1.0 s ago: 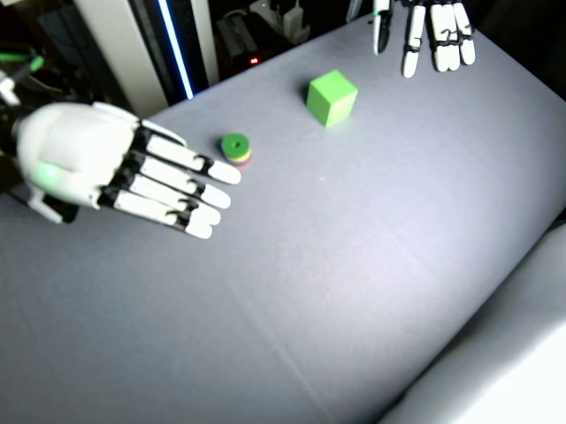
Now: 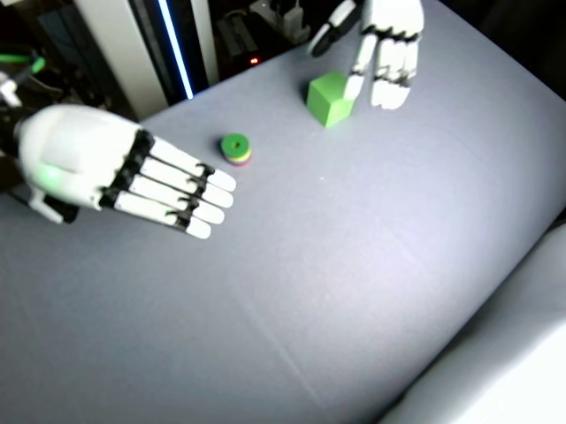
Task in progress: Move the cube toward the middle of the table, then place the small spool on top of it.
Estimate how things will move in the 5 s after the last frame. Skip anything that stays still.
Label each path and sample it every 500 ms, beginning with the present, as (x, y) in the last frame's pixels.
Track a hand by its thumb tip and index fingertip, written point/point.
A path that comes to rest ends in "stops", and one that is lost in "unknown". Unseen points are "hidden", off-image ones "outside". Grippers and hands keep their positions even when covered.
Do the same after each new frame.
green cube: (332, 98) (335, 100) (337, 118) (339, 146) (341, 175) stops
left robot hand: (181, 159)/(233, 185) (181, 160)/(232, 187) (183, 162)/(235, 187) (187, 163)/(239, 187) (190, 165)/(244, 187) (193, 161)/(248, 181) (203, 132)/(263, 133) (214, 132)/(261, 124) (219, 138)/(260, 132) (221, 141)/(256, 138) (221, 142)/(250, 143)
right robot hand: (314, 53)/(349, 97) (327, 71)/(342, 117) (333, 94)/(341, 144) (335, 122)/(343, 174) (337, 150)/(346, 204) (317, 154)/(338, 206) (348, 80)/(396, 110) (356, 44)/(414, 49) (362, 40)/(424, 41) (364, 39)/(429, 39) (364, 40)/(430, 39)

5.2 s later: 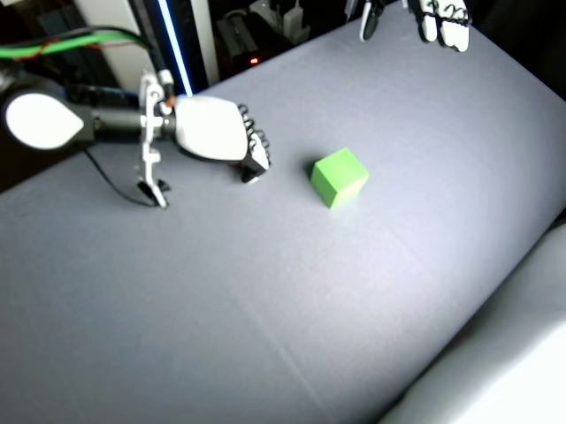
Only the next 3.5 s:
small striped spool with green top: hidden hidden hidden (336, 165) (339, 170) (345, 175) stops
left robot hand: (221, 143)/(248, 145) (254, 148)/(284, 149) (288, 153)/(320, 154) (321, 157)/(356, 158) (324, 160)/(359, 162) (323, 146)/(382, 140) (340, 114)/(410, 98) (354, 88)/(432, 64)
right robot hand: (364, 40)/(431, 40) (364, 41)/(428, 44) (363, 42)/(426, 47) (362, 42)/(424, 51) stops

